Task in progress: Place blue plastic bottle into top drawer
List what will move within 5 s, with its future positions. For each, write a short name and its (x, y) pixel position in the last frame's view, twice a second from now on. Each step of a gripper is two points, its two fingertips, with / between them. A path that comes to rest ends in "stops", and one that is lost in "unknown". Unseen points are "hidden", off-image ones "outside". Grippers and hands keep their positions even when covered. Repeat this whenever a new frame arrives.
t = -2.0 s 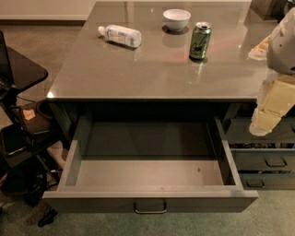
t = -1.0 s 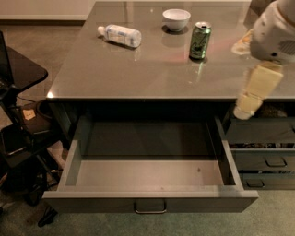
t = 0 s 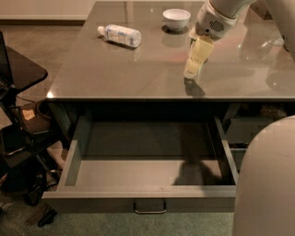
robot gripper: (189, 76)/(190, 35) (183, 74)/(187, 33) (164, 65)/(170, 26) (154, 52)/(164, 13) (150, 49)/(161, 10) (140, 44)/(157, 10) (133, 41)/(152, 11) (129, 42)/(149, 12) (122, 42)/(143, 15) (118, 42)/(139, 18) (117, 45)/(136, 22)

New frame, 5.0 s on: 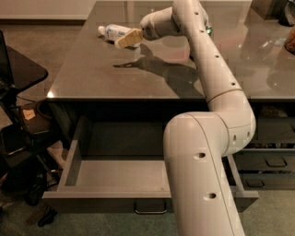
clear plastic bottle with blue label: (121, 36) (121, 36) (121, 36) (120, 36) (117, 36) (115, 36) (114, 36) (131, 35) (169, 31) (173, 32) (171, 34)
robot gripper: (117, 45)/(136, 22) (114, 46)/(133, 24) (110, 45)/(129, 25) (108, 45)/(127, 25) (110, 44)/(124, 29) (113, 42)/(121, 32) (113, 41)/(121, 33) (137, 41)/(144, 31) (180, 37)/(186, 26) (184, 38)/(190, 27) (182, 39)/(188, 28)

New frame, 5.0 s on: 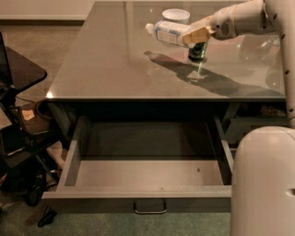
clear plastic bottle with blue label: (171, 34) (191, 34) (198, 36) (196, 35) (187, 48) (173, 70) (155, 88) (144, 104) (138, 111) (132, 124) (131, 136)
robot gripper: (182, 39)/(188, 28) (207, 43)/(213, 26) (216, 47)/(221, 27) (215, 49)/(220, 26) (206, 65)/(213, 37) (189, 88)/(197, 60) (167, 109)/(177, 79) (156, 124)/(164, 95) (150, 131)/(158, 103) (143, 143)/(150, 118) (141, 153)/(148, 130)

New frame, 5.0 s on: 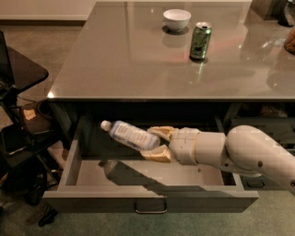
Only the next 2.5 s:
clear plastic bottle with blue label: (131, 136) (132, 145) (133, 148) (133, 148) (135, 150) (136, 153)
robot gripper: (141, 153)/(148, 130) (140, 160)/(147, 138) (139, 162)/(147, 140) (139, 162)/(147, 140) (139, 163)/(147, 141) (140, 164)/(147, 142)

